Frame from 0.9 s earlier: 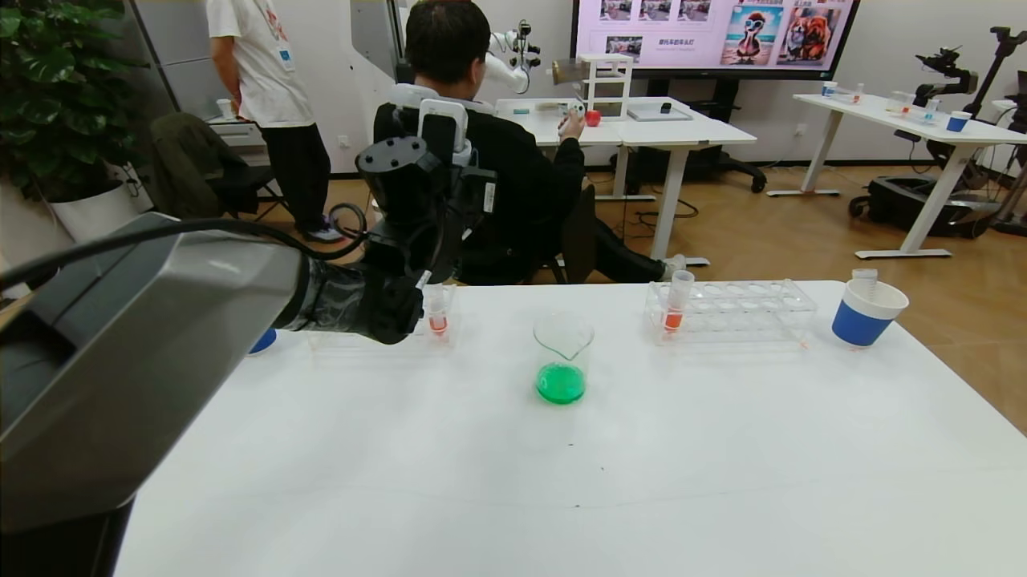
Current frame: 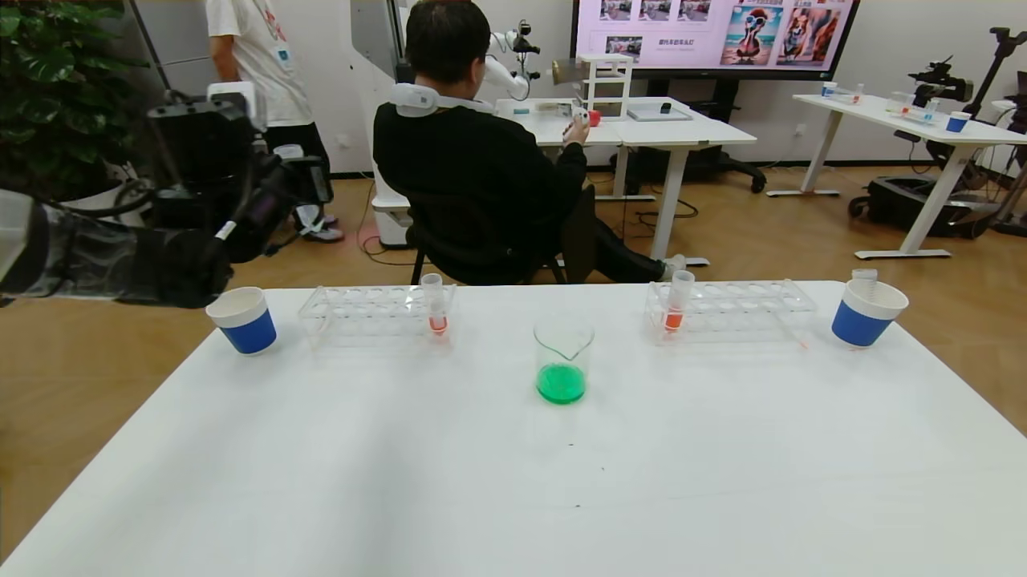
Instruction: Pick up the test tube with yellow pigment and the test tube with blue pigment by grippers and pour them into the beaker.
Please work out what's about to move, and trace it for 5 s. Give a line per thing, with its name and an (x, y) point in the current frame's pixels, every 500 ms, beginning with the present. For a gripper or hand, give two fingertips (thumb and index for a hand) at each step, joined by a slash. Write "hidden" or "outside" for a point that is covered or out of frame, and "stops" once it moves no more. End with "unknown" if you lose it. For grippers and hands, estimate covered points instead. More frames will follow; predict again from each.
clear plastic test tube: (300, 188) (211, 221) (207, 260) hidden hidden hidden hidden (241, 314) stops
left gripper: (290, 178)/(323, 178) (198, 219)/(233, 214) (194, 260)/(229, 253) (197, 272)/(243, 262) (200, 284)/(257, 270) (209, 284)/(276, 268) (245, 236)/(317, 221) (188, 176)/(280, 164) (69, 214)/(129, 196) (0, 248)/(35, 226) outside
human hand: (575, 119)/(586, 117) (582, 119)/(593, 117) (584, 115)/(597, 114) (586, 113)/(599, 110) (588, 110)/(600, 107) (590, 107)/(602, 104) (593, 105)/(605, 101) stops

